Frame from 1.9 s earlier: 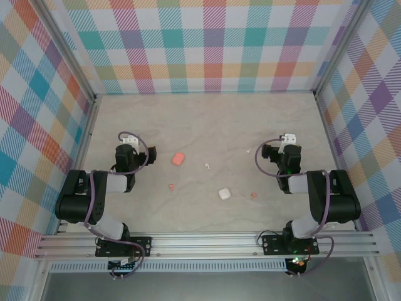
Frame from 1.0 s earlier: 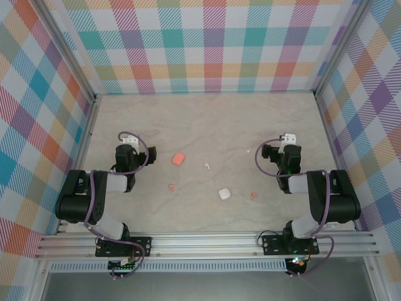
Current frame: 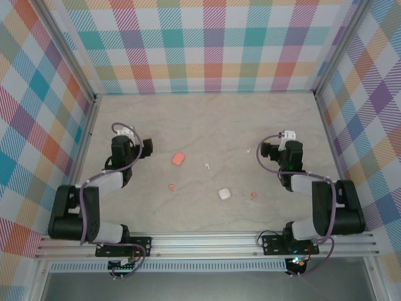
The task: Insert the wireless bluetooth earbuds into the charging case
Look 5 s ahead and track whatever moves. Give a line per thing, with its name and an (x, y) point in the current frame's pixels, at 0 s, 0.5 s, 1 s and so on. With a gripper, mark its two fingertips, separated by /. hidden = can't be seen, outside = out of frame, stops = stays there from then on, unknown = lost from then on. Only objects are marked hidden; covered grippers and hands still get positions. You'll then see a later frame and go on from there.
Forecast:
coral charging case: (179, 159) (179, 159) (179, 159) hidden hidden (182, 157) hidden (186, 128) hidden hidden (188, 119)
robot's left gripper: (125, 143)/(146, 140) (118, 154)/(139, 145) (132, 182)/(149, 170) (134, 189)/(151, 176) (136, 189)/(153, 177) (141, 182)/(157, 172) (151, 154)/(164, 154) (175, 137)/(187, 143) (180, 123)/(189, 127) (187, 121)/(189, 122) (187, 122)/(190, 123)
robot's right gripper: (267, 142)/(288, 143) (233, 137)/(250, 136) (173, 160)/(183, 148) (176, 166)/(185, 152) (175, 166)/(184, 154) (175, 164)/(184, 158) (176, 131)/(188, 132) (178, 127)/(188, 133) (180, 120)/(188, 127) (180, 118)/(190, 128) (187, 110)/(197, 122)

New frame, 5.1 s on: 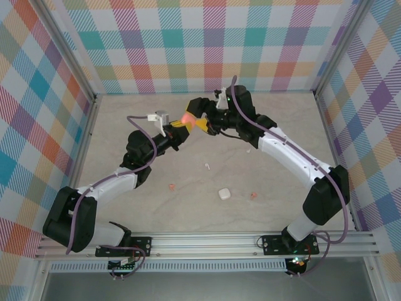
coral charging case: (188, 119) (187, 119) (191, 122) (192, 124) (195, 124) hidden hidden hidden (199, 117) stops
robot's left gripper: (188, 122)/(190, 124) (187, 122)/(189, 123) (191, 123)/(193, 125) (192, 125)/(195, 126) (188, 126)/(197, 132) (188, 129)/(196, 137) (195, 124)/(200, 130) (201, 119)/(204, 122) (199, 118)/(201, 120) stops
robot's right gripper: (187, 109)/(196, 122) (186, 114)/(197, 126) (184, 113)/(194, 126) (186, 119)/(193, 127) (189, 120)/(198, 124) (192, 118)/(201, 117) (193, 119)/(202, 117) (193, 117)/(202, 117) (208, 110)/(216, 112) (207, 117)/(212, 117) (206, 116)/(211, 117)

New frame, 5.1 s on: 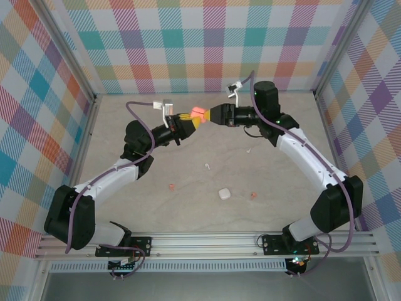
coral charging case: (199, 115) (200, 115) (201, 114) (202, 112) (203, 113) (204, 117) (206, 117) (206, 118) (206, 118) (206, 117) (189, 132)
robot's left gripper: (200, 118)/(201, 119) (201, 119)/(202, 121) (201, 119)/(202, 121) (203, 115)/(204, 117) (203, 115)/(205, 117) (201, 120)/(208, 127) (197, 127)/(203, 137) (200, 125)/(206, 133) (201, 118)/(207, 127) (205, 121)/(207, 125) (187, 136)/(190, 139)
robot's right gripper: (205, 115)/(210, 116) (205, 108)/(210, 112) (207, 113)/(209, 122) (205, 110)/(206, 121) (205, 110)/(205, 116) (209, 116)/(211, 119) (211, 115)/(214, 116) (211, 116)/(214, 117) (211, 116)/(214, 117) (209, 117)/(213, 119) (210, 121)/(217, 125)

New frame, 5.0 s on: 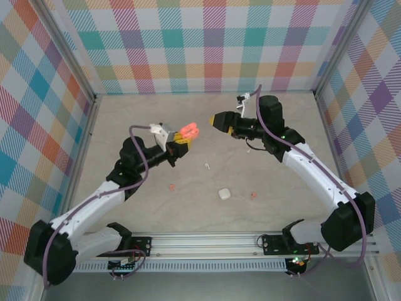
coral charging case: (189, 132) (165, 152) (145, 162) (133, 168) (133, 169) (133, 170) (134, 171) (135, 171) (148, 169) (165, 158) (177, 145)
robot's left gripper: (187, 136)/(190, 139) (164, 156)/(167, 159) (140, 167)/(144, 169) (133, 173)/(137, 175) (133, 174)/(137, 176) (133, 175)/(137, 177) (133, 176)/(137, 178) (134, 176)/(138, 178) (146, 174)/(149, 177) (166, 163)/(168, 165) (177, 151)/(179, 153)
robot's right gripper: (210, 121)/(217, 125) (212, 149)/(221, 151) (178, 175)/(185, 175) (168, 182)/(176, 180) (168, 185)/(178, 183) (167, 187)/(176, 185) (168, 187)/(175, 185) (169, 184)/(174, 182) (179, 172)/(183, 170) (200, 144)/(206, 143) (194, 132)/(198, 131)

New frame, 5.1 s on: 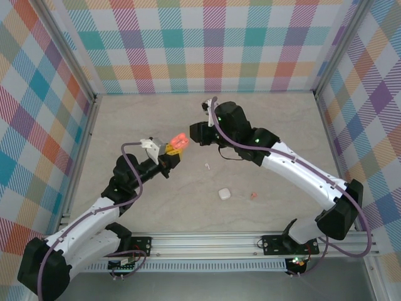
coral charging case: (179, 142) (179, 138) (179, 134) (177, 135) (177, 136) (176, 135) (175, 135) (176, 136) (179, 139) (182, 144) (182, 148)
coral earbud: hidden hidden hidden hidden (172, 137) hidden hidden hidden (177, 143) (180, 148) (180, 152)
robot's left gripper: (178, 147)/(181, 149) (181, 140)/(183, 143) (179, 139)/(182, 141) (177, 140)/(180, 143) (179, 142)/(181, 144) (178, 141)/(180, 143) (177, 140)/(179, 142) (178, 142)/(181, 144) (178, 144)/(181, 147) (182, 149)/(184, 152) (182, 154)/(184, 157)
robot's right gripper: (190, 129)/(195, 128) (176, 129)/(180, 127) (172, 134)/(175, 132) (170, 135)/(174, 132) (172, 133)/(176, 130) (172, 135)/(176, 132) (171, 135)/(175, 131) (173, 136)/(180, 131) (208, 127)/(217, 127) (251, 179)/(260, 182) (247, 190)/(253, 192)

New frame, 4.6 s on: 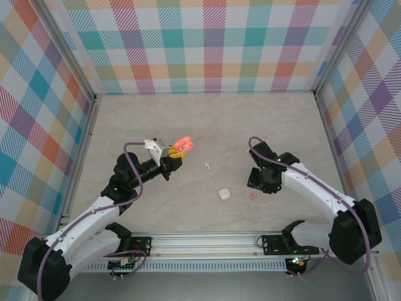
coral charging case: (183, 145) (182, 149) (183, 150) (183, 151) (183, 152) (181, 153) stops
coral earbud: (181, 149) (180, 152) (181, 154) (182, 155) (181, 155) (179, 157) stops
coral earbud: (253, 196) (253, 196) (254, 197) (257, 198) (258, 199) (247, 192) (243, 190) hidden hidden hidden hidden
robot's left gripper: (182, 150)/(185, 153) (181, 155)/(184, 158) (181, 155)/(184, 158) (182, 156)/(184, 159) (182, 156)/(185, 159) (180, 158)/(182, 161) (180, 159)/(183, 162) (182, 160)/(184, 163) (180, 159)/(182, 162) stops
robot's right gripper: (252, 185)/(261, 188) (247, 191)/(253, 193) (247, 194)/(253, 196) (250, 192)/(255, 194) (254, 197)/(262, 200) (243, 189)/(250, 191) (233, 183)/(240, 185) (245, 191)/(251, 192) (241, 193)/(247, 193) (219, 164)/(224, 165) (227, 169)/(231, 171)

